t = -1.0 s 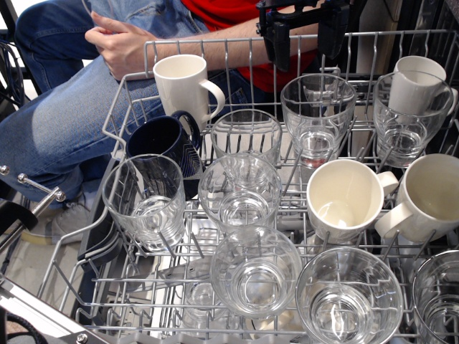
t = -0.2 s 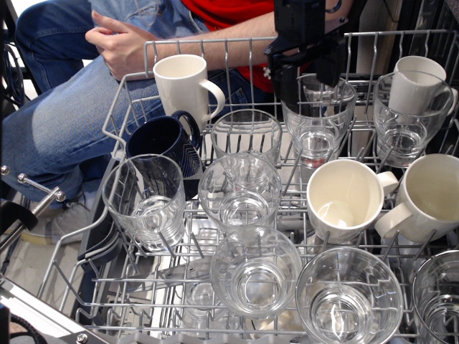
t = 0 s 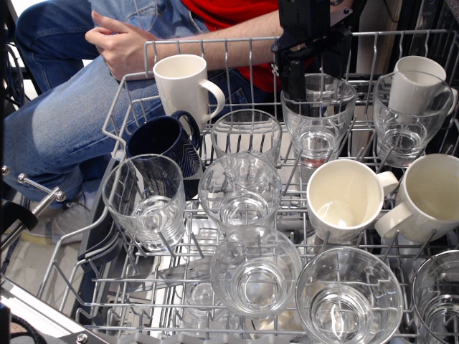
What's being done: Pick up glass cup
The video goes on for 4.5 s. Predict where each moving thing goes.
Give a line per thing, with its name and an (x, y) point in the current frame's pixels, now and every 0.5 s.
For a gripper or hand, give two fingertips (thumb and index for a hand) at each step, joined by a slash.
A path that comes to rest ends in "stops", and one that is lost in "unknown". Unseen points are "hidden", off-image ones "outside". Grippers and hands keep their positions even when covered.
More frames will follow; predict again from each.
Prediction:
clear glass cup: (318, 118) (318, 118) (318, 118) (318, 118) (318, 118) (320, 119) (321, 113) (326, 103) (354, 95) (358, 86)
black robot gripper: (298, 98)/(334, 77) (299, 115)/(332, 94) (306, 128)/(334, 105) (306, 138)/(330, 117) (308, 146)/(321, 137) (302, 139)/(311, 133) (300, 135)/(309, 129) (303, 122)/(311, 116) (330, 106)/(337, 100) (334, 97)/(342, 92)
human hand: (93, 14)/(87, 36) (89, 20)/(87, 36) (88, 23)/(88, 37) (96, 25)/(95, 40) (104, 27)/(102, 42) (97, 25)/(95, 39) (91, 22)/(90, 37) stops

